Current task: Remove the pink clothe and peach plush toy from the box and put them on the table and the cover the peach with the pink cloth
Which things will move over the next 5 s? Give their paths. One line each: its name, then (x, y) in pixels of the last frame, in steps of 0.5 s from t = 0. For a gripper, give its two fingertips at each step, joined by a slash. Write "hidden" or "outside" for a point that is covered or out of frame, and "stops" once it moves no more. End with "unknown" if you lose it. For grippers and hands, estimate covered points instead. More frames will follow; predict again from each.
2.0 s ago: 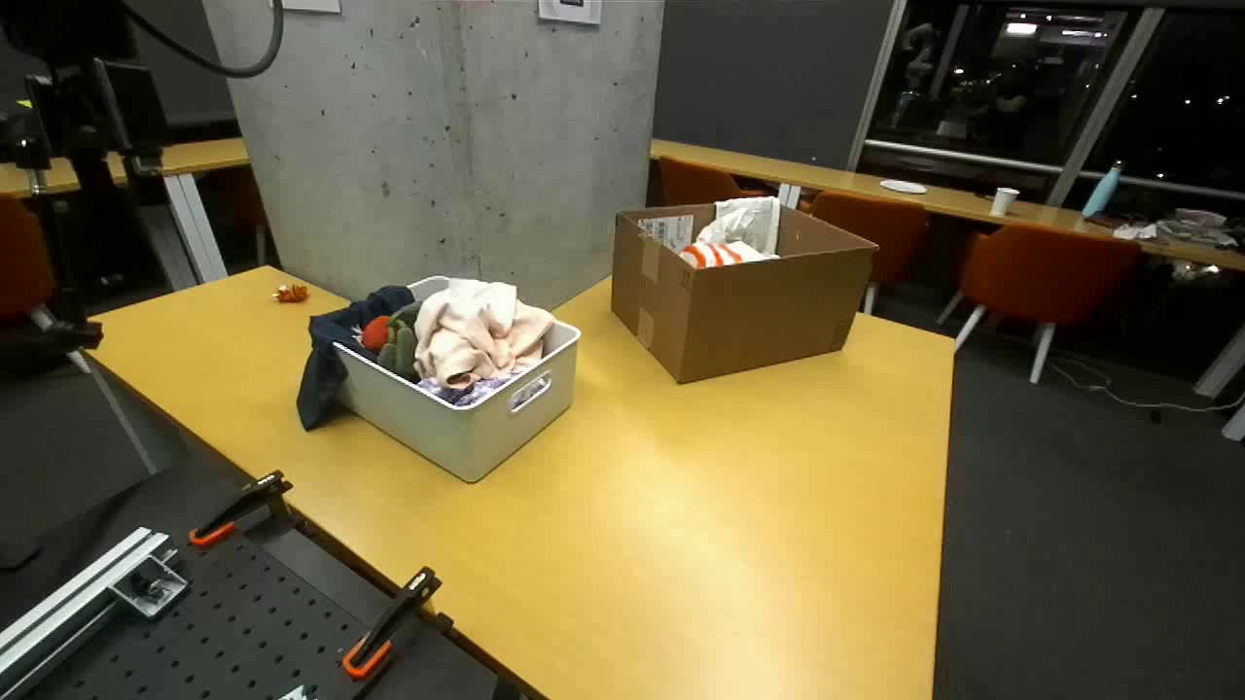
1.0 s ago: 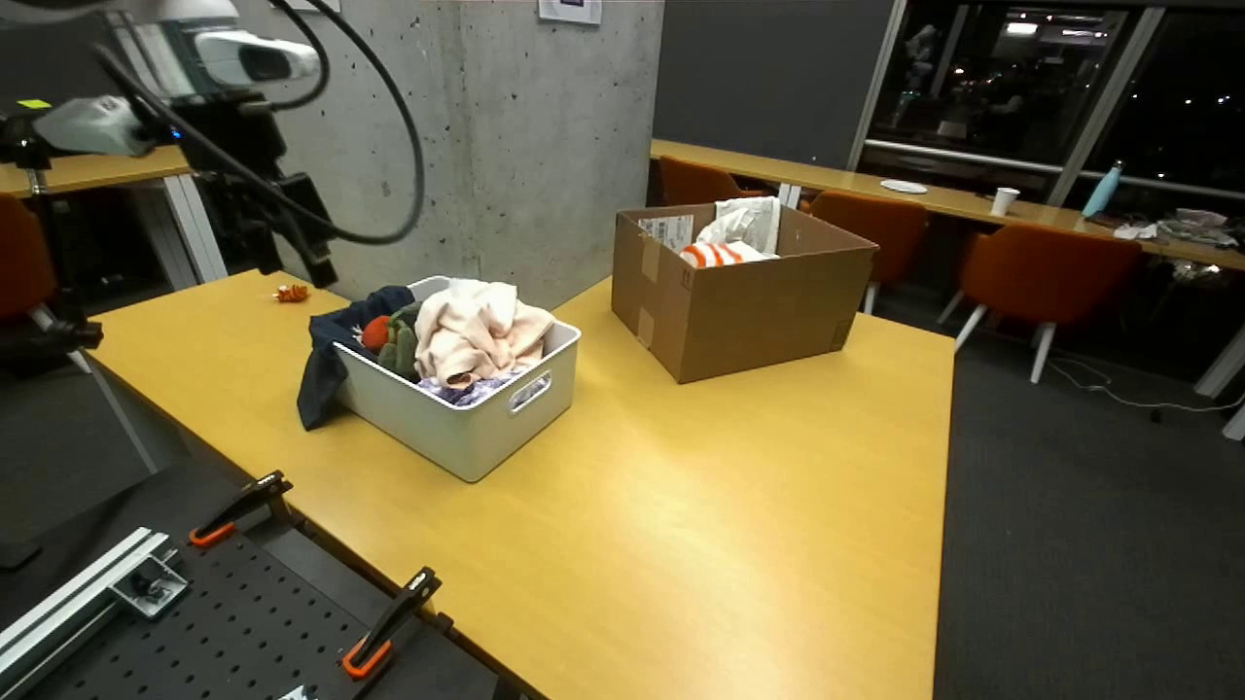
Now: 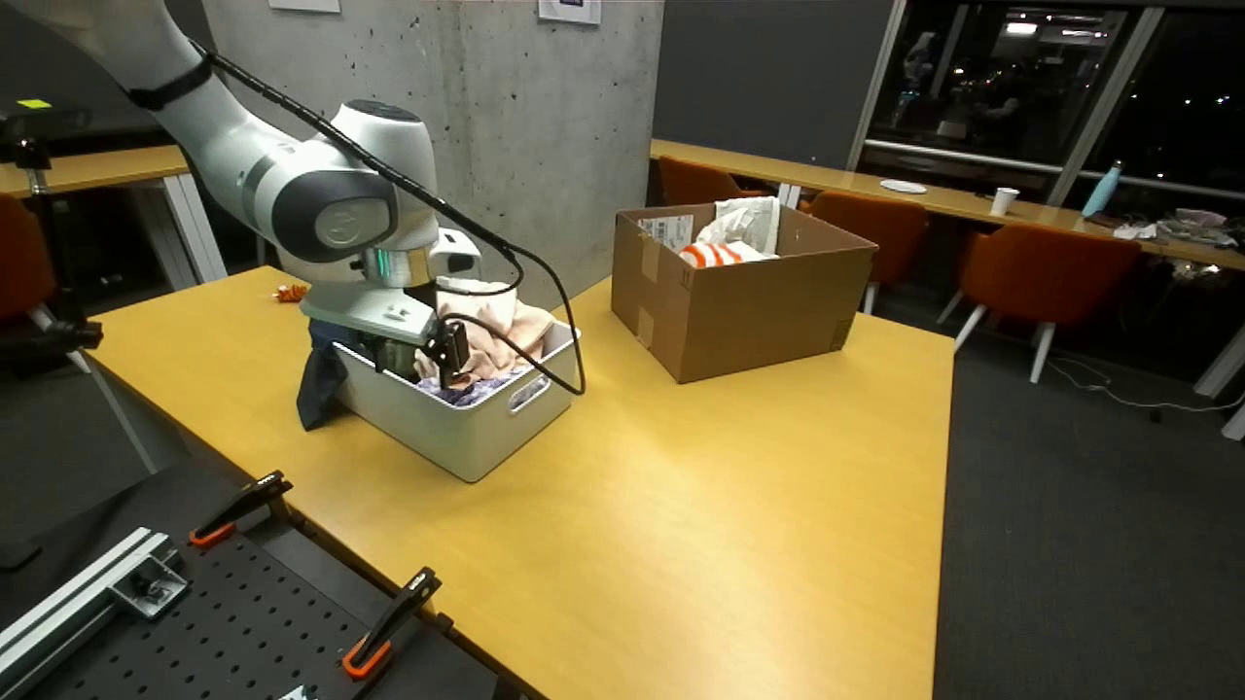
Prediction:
pink cloth: (477, 336) (477, 338) (477, 340) (479, 345) (480, 354) (480, 350) (488, 337) (503, 326) (540, 325) (578, 380) (606, 446)
gripper: (444, 385)/(385, 371) (487, 350)/(432, 345) (506, 336)/(456, 331) (489, 347)/(440, 341) (481, 374)/(446, 369) (472, 363)/(450, 360) (472, 322)/(468, 321) (525, 285)/(520, 284) (565, 288)/(560, 286) (619, 330)/(614, 327) (668, 459)/(662, 454)

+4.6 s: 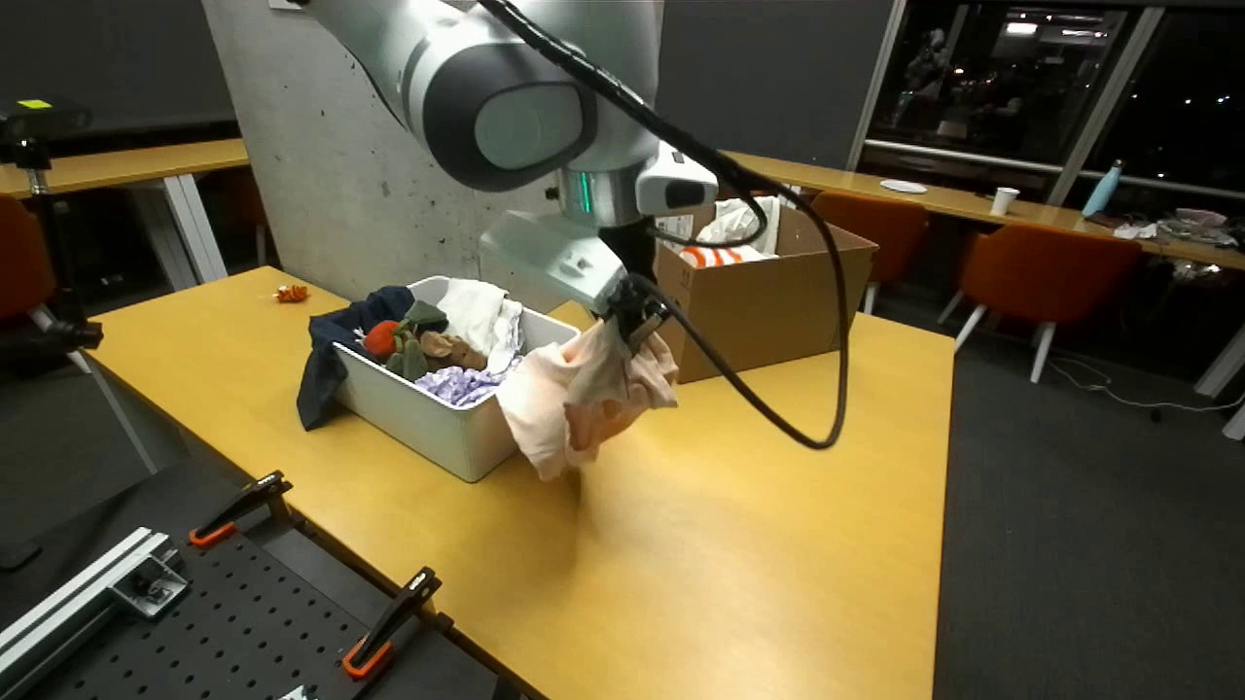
pink cloth: (586, 393) (611, 459) (637, 525) (661, 587) stops
peach plush toy with green leaves: (403, 342) (403, 342) (403, 342) (403, 342) (403, 342) (403, 342) (403, 343) (401, 345) (403, 346) (421, 337) (485, 353)
gripper: (630, 354)/(625, 351) (679, 480)/(673, 476) (715, 517)/(687, 492) (645, 424)/(594, 389) (497, 353)/(452, 326) (417, 325)/(372, 305) (418, 343)/(373, 327) (408, 341)/(364, 329) (406, 345)/(385, 339) (429, 320)/(421, 318) (505, 287)/(497, 284)

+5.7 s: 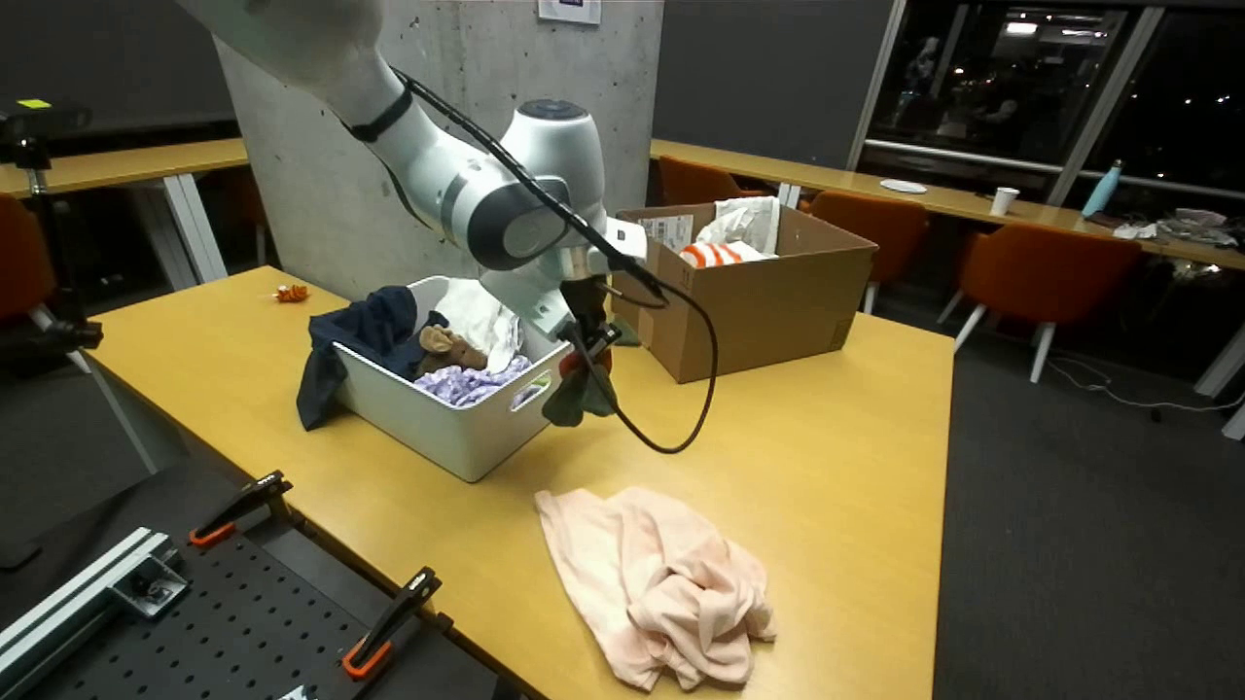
peach plush toy with green leaves: (584, 379) (616, 407) (639, 435) (644, 453) stops
gripper: (591, 366)/(585, 361) (614, 402)/(608, 396) (650, 426)/(637, 413) (663, 446)/(633, 413) (655, 497)/(623, 459) (606, 513)/(577, 475) (571, 541)/(543, 503) (554, 545)/(527, 508) (566, 541)/(537, 505) (565, 529)/(547, 508) (549, 517)/(548, 516)

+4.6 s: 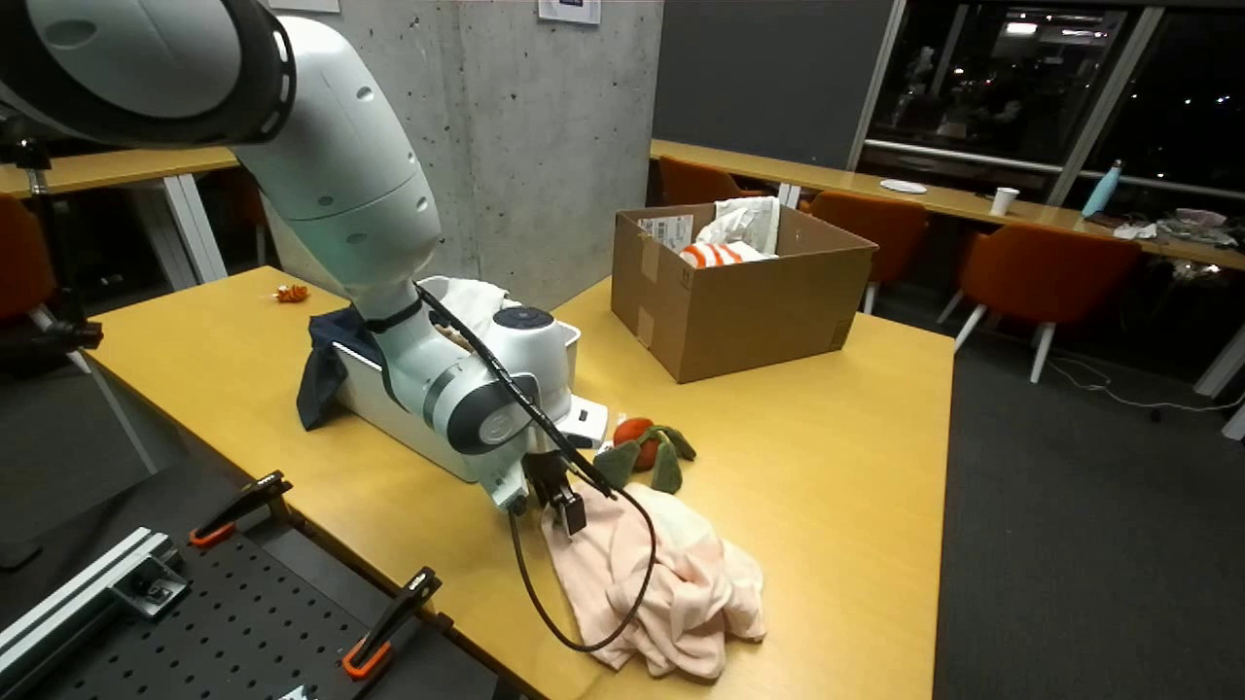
pink cloth: (654, 581) (645, 576) (632, 556) (586, 506) (539, 458) (522, 438) (533, 443) (547, 450) (562, 461) (570, 472) (576, 474)
gripper: (563, 527)/(548, 509) (546, 517)/(546, 517) (551, 467)/(551, 467) (509, 388)/(509, 388) (481, 316)/(481, 316) (511, 261)/(511, 261) (560, 292)/(560, 292) (610, 325)/(610, 325) (666, 342)/(666, 342) (700, 404)/(700, 404) (707, 462)/(703, 458)

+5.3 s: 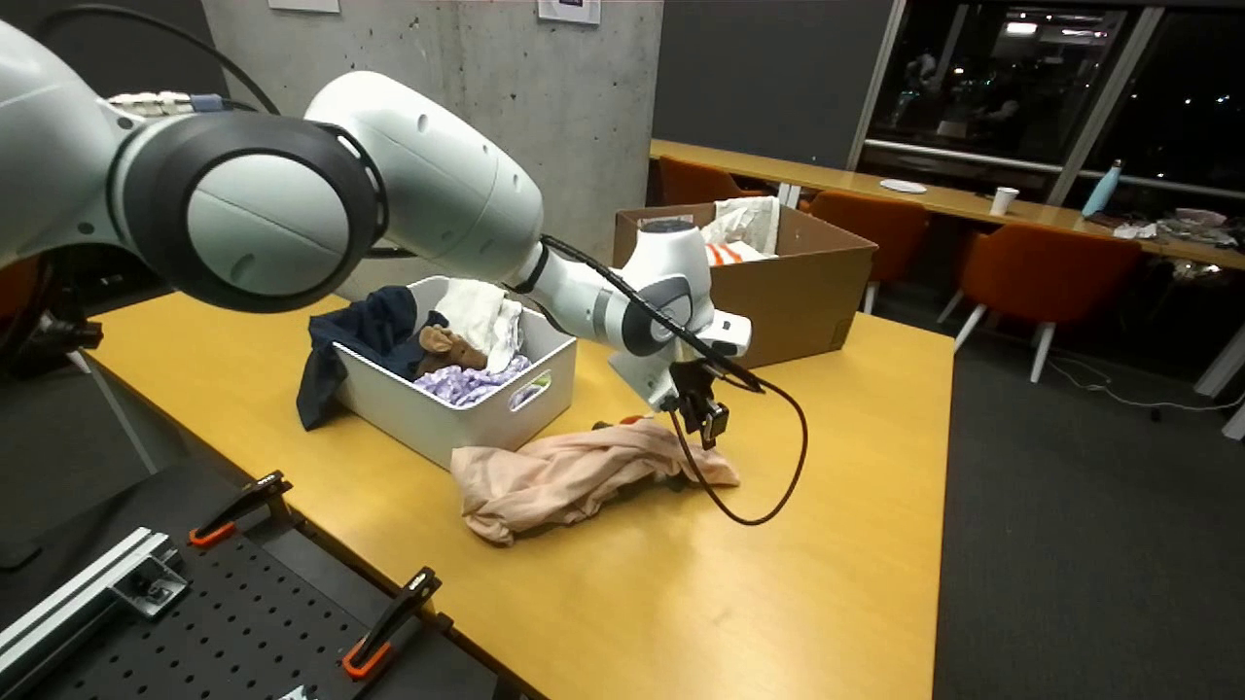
pink cloth: (580, 476) (580, 476) (580, 476) (580, 477) (580, 478) (582, 479) (587, 480) (595, 470) (603, 454) (600, 440) (601, 414)
peach plush toy with green leaves: (640, 449) (640, 449) (640, 449) (640, 450) (640, 451) (642, 452) (646, 454) (655, 451) (668, 444) stops
gripper: (709, 446)/(693, 432) (683, 439)/(652, 411) (651, 464)/(622, 430) (640, 464)/(611, 429) (638, 446)/(610, 412) (647, 455)/(623, 425) (648, 450)/(638, 438) (662, 425)/(660, 422) (662, 387)/(659, 385) (641, 357)/(638, 355) (626, 318)/(622, 316)

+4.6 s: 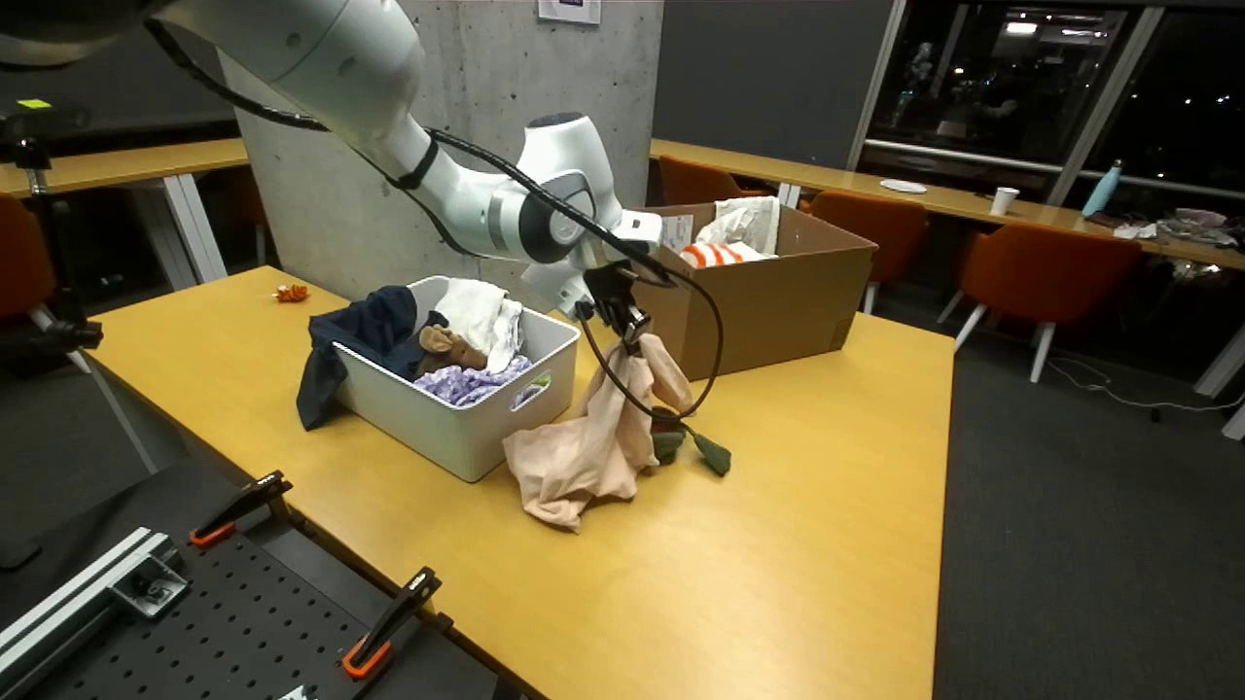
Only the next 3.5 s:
pink cloth: (597, 437) (603, 410) (632, 412) (643, 430) (638, 439) (632, 448) stops
gripper: (634, 351)/(630, 349) (631, 314)/(628, 312) (677, 316)/(674, 314) (693, 346)/(690, 344) (675, 361)/(667, 357) (691, 373)/(664, 358) (671, 388)/(635, 364) (631, 413)/(596, 384)

